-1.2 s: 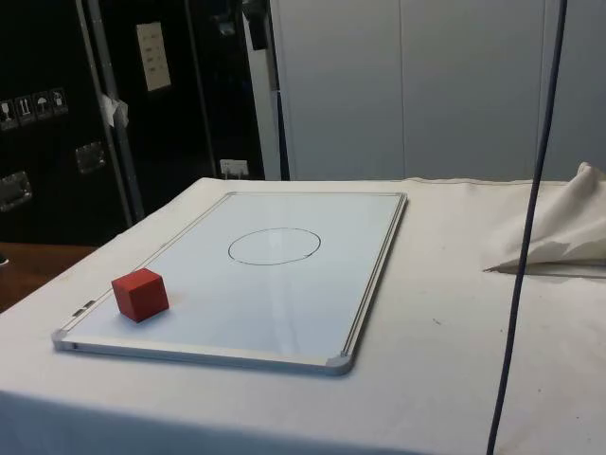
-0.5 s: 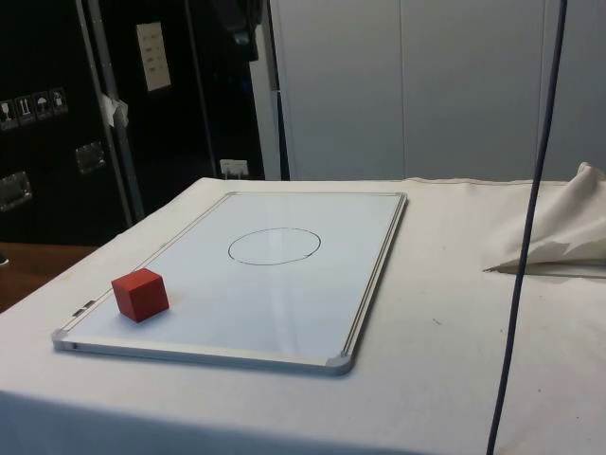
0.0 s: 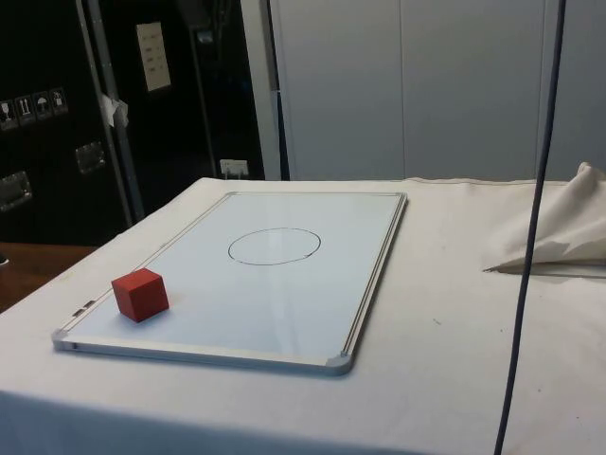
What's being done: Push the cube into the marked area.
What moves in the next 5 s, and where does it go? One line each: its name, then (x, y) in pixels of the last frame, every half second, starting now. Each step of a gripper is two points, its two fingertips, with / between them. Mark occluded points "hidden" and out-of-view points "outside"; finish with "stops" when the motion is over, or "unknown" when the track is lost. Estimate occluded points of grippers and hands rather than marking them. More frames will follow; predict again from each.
red cube: (140, 295) (140, 295) (140, 295) (140, 295) (140, 295) (140, 295) (143, 294) (148, 291) (165, 279) (179, 268) (194, 258)
robot gripper: (211, 64)/(216, 63) (167, 77)/(173, 75) (129, 113)/(134, 111) (96, 161)/(102, 159) (66, 226)/(73, 224) (76, 269)/(82, 266) (98, 294)/(104, 291) (121, 312)/(127, 309) (141, 299)/(147, 297) (155, 281)/(161, 278) (172, 269)/(178, 266)

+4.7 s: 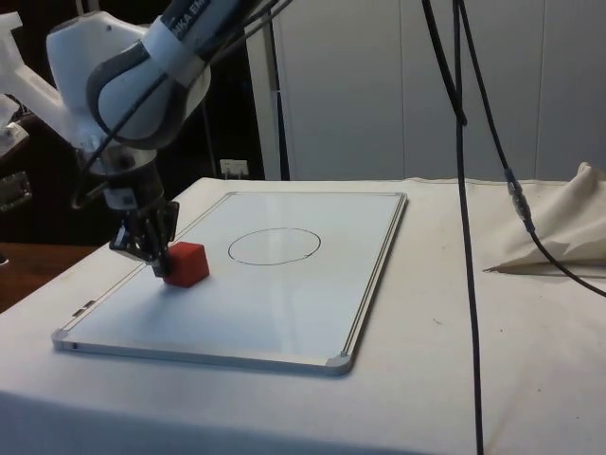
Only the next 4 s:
red cube: (184, 264) (201, 254) (210, 247) (230, 241) (250, 236) (260, 234) stops
robot gripper: (161, 275)/(168, 272) (179, 265)/(185, 263) (187, 256)/(193, 253) (207, 250)/(212, 247) (228, 241)/(232, 238) (234, 230)/(238, 228) (222, 215)/(228, 212) (209, 200)/(215, 198) (203, 192)/(208, 191)

